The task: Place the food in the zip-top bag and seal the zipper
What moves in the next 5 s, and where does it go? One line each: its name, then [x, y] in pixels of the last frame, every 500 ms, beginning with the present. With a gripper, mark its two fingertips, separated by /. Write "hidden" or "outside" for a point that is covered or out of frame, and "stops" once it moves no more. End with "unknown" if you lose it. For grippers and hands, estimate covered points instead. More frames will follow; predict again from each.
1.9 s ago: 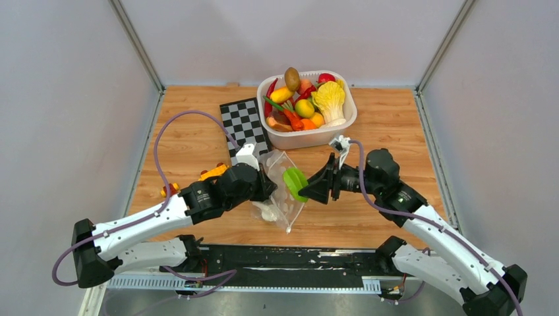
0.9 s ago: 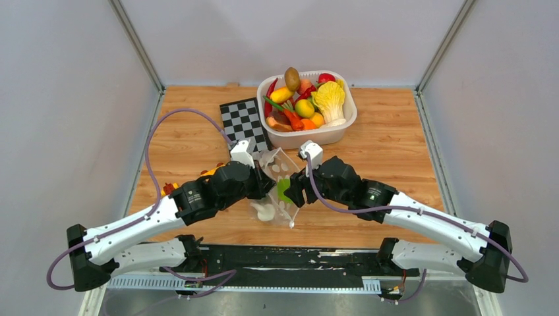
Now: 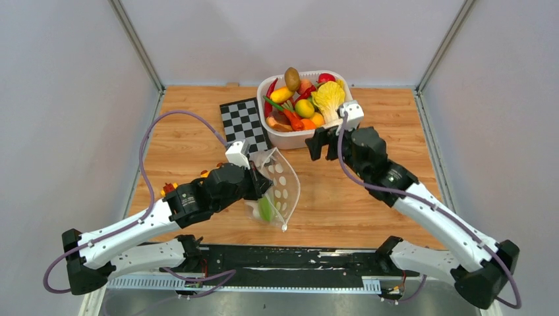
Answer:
orange-red carrot: [293, 120] [293, 120] [293, 120] [294, 118] [296, 114] [303, 110] [308, 137] [308, 181] [297, 188] [285, 183] [278, 191]
robot's right gripper: [307, 139]/[331, 132] [296, 125]/[316, 120] [291, 123]/[308, 117] [300, 122]/[309, 119] [303, 124]/[311, 121] [310, 121]/[320, 119] [314, 152]/[321, 148] [318, 194]/[324, 189] [310, 198]/[317, 193] [292, 190]/[302, 184] [276, 184]/[288, 177]

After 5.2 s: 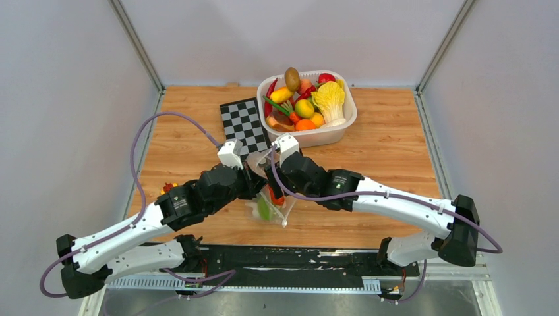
brown potato: [292, 79] [292, 79] [292, 79] [292, 79] hidden hidden [296, 94] [301, 111] [310, 143] [296, 176] [287, 190]
robot's right gripper: [270, 183]/[287, 173] [273, 182]/[288, 168] [299, 133]/[320, 126] [299, 102]/[319, 98] [288, 89]/[307, 84] [287, 79]/[299, 75] [291, 93]/[303, 90] [301, 111]/[312, 107] [309, 145]/[318, 141] [299, 179]/[304, 170] [285, 198]/[292, 189]

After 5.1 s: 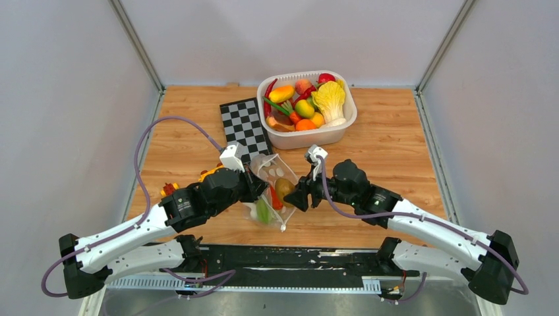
brown potato: [286, 191] [278, 182] [271, 185] [265, 189] stops
yellow-green citrus fruit: [304, 108] [304, 108] [304, 108] [304, 108] [304, 108] [304, 108] [304, 108] hidden hidden hidden [305, 160]
robot's right gripper: [285, 197]/[293, 188] [279, 188]/[289, 179] [271, 190]/[284, 175] [284, 170]/[301, 156] [303, 123]/[325, 117] [299, 113]/[320, 106] [296, 109]/[313, 101] [300, 111]/[312, 106] [305, 111]/[319, 107] [305, 122]/[318, 119] [296, 173]/[304, 166]

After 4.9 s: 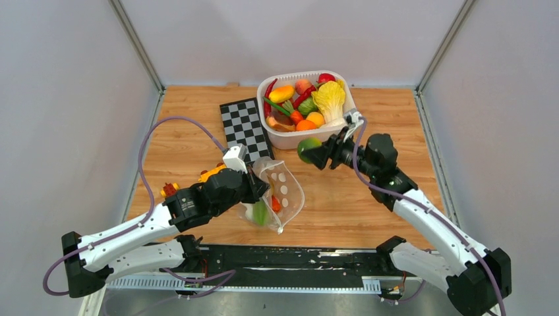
yellow-green citrus fruit: [309, 150] [293, 189] [278, 191] [274, 205] [274, 206] [270, 206] [267, 209] stops
yellow-orange mango: [281, 94] [281, 94] [281, 94] [281, 94] [281, 94] [281, 94] [281, 94] [281, 94] [281, 94] [286, 99] [299, 110]
robot's left gripper: [269, 185]/[269, 185] [269, 184]/[269, 184] [265, 183]/[265, 183] [260, 180]/[260, 180] [259, 181]/[259, 181] [254, 181]/[254, 181] stops
robot's right gripper: [303, 151]/[311, 146] [288, 194]/[293, 184] [272, 194]/[281, 182] [270, 197]/[281, 176] [296, 127]/[319, 118] [295, 110]/[313, 111] [292, 97]/[306, 100] [278, 89]/[294, 93] [276, 89]/[292, 96] [280, 93]/[292, 99] [292, 96]/[307, 98]

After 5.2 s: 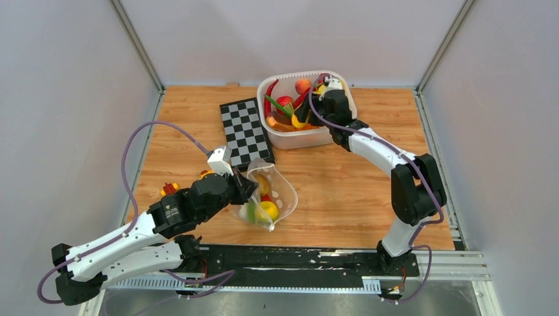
clear dotted zip-top bag: [265, 196] [267, 196] [268, 196] [268, 196] [267, 196] [266, 196] [262, 196] [264, 196] [256, 189] [246, 182] [245, 189]
orange-red carrot: [266, 200] [269, 201] [269, 201] [269, 201] [269, 201] hidden hidden [267, 200] [263, 195] [258, 188] [253, 194]
brown potato: [263, 185] [266, 186] [267, 187] [267, 187] [267, 187] [266, 186] [264, 184] [266, 184] [258, 178] [248, 171] [246, 179]
yellow-green citrus fruit: [267, 212] [269, 213] [269, 214] [269, 214] [269, 214] [269, 214] [267, 214] [269, 212] [262, 207] [252, 202] [252, 208]
yellow-orange mango: [304, 113] [318, 120] [308, 170] [296, 189] [285, 198] [277, 190] [267, 193] [257, 196] [249, 191] [240, 185] [237, 193]
robot's left gripper: [257, 183]/[257, 183] [264, 184]/[264, 184] [265, 184]/[265, 184] [266, 184]/[266, 184] [267, 184]/[267, 184] [267, 184]/[267, 184] [261, 181]/[261, 181] [260, 181]/[260, 181] [261, 181]/[261, 181] [229, 169]/[229, 169] [228, 176]/[228, 176]
robot's right gripper: [298, 111]/[312, 113] [311, 122]/[326, 119] [304, 178]/[311, 166] [291, 211]/[297, 198] [282, 206]/[291, 194] [272, 198]/[284, 185] [262, 204]/[276, 185] [281, 197]/[294, 181] [294, 202]/[300, 198] [267, 192]/[267, 192] [264, 191]/[265, 191]

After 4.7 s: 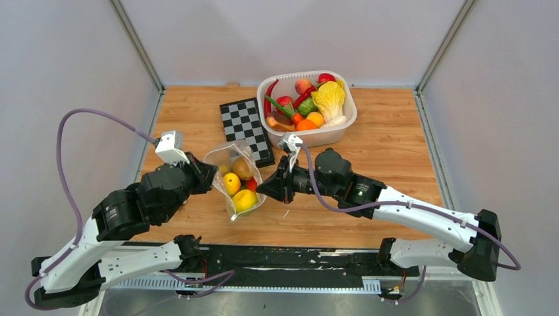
clear dotted zip-top bag: [235, 179] [251, 193] [255, 197] [255, 197] [255, 196] [255, 196] [256, 196] [258, 197] stops
orange-red carrot: [251, 184] [254, 199] hidden hidden hidden hidden hidden [260, 201] hidden hidden hidden
brown potato: [242, 168] [248, 184] [250, 187] [251, 188] [252, 187] [252, 186] [254, 185] [257, 185] [262, 187] stops
yellow-green citrus fruit: [245, 200] [255, 211] [258, 212] [259, 211] [259, 211] [259, 210] [260, 211] [261, 213] [262, 217] stops
yellow-orange mango: [231, 183] [240, 198] [241, 201] [241, 202] [242, 201] [242, 200] [244, 199] [247, 200] [250, 201] stops
pink-orange peach: [303, 86] [303, 86] [303, 86] [303, 86] hidden hidden hidden hidden [296, 129] [288, 170] [281, 209]
robot's left gripper: [218, 166]/[218, 166] [240, 183]/[240, 183] [245, 180]/[245, 180] [244, 179]/[244, 179] [245, 179]/[245, 179] [243, 178]/[243, 178] [244, 178]/[244, 178] [251, 180]/[251, 180] [258, 183]/[258, 183] stops
robot's right gripper: [256, 188]/[257, 187] [274, 191]/[276, 189] [287, 141]/[305, 133] [301, 99]/[320, 102] [291, 88]/[307, 90] [292, 80]/[310, 75] [300, 88]/[314, 83] [293, 102]/[307, 97] [295, 131]/[306, 126] [292, 182]/[297, 170] [274, 218]/[279, 203]

